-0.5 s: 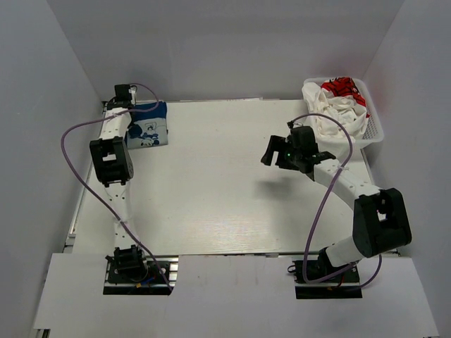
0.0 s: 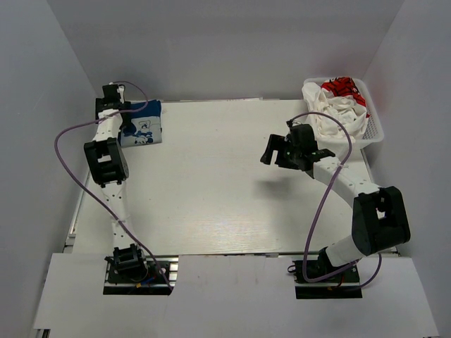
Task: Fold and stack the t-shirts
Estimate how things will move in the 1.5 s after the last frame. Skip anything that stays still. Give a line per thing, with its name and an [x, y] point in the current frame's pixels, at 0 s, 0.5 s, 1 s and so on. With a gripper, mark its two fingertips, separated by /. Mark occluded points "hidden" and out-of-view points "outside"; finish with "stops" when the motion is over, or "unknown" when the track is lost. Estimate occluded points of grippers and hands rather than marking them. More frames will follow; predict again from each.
robot's left gripper: [102, 122]/[122, 124] [112, 115]/[133, 112] [125, 140]/[144, 138] [122, 136]/[141, 135]

